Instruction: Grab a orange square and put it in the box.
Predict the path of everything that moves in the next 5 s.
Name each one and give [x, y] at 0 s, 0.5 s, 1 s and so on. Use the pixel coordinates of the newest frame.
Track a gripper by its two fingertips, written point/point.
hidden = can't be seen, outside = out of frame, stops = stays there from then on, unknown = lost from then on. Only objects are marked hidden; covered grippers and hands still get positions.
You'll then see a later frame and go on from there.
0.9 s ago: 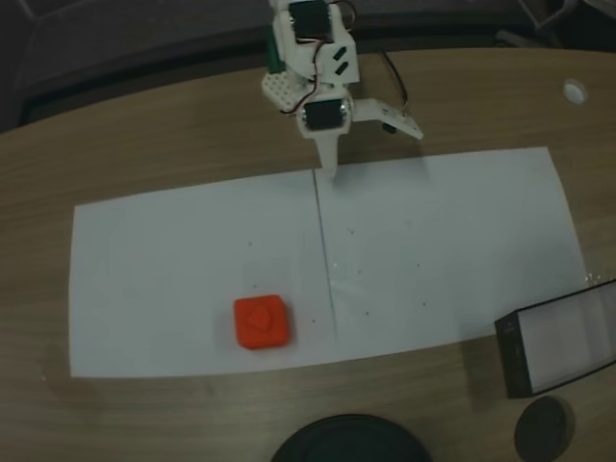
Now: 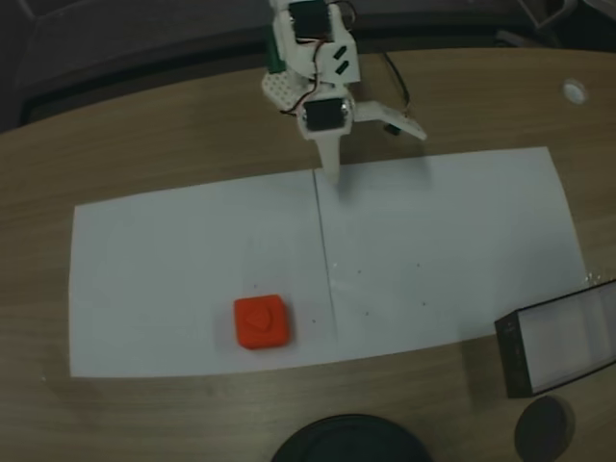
orange cube: [261, 321] [261, 321] [261, 321] [261, 321] [261, 321] [285, 314] [395, 276] [533, 231] [604, 244] [604, 291] [585, 319]
gripper: [338, 195]/[338, 193] [326, 186]/[335, 199] [313, 201]/[321, 201] [301, 253]/[307, 210] [285, 303]/[293, 257] [273, 319]/[280, 278] [341, 310]/[337, 285] [603, 160]/[580, 157] outside outside/[602, 276] [612, 294]/[592, 284]

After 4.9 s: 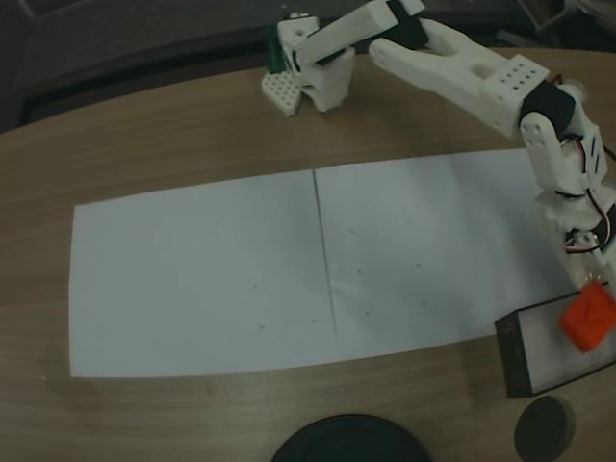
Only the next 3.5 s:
orange cube: [589, 317] [570, 326] [555, 334] stops
gripper: [613, 293]/[593, 284] [578, 312]/[571, 307] [417, 103]/[417, 103] outside outside [312, 31]/[312, 31] [328, 200]/[328, 200] [342, 199]/[342, 199]

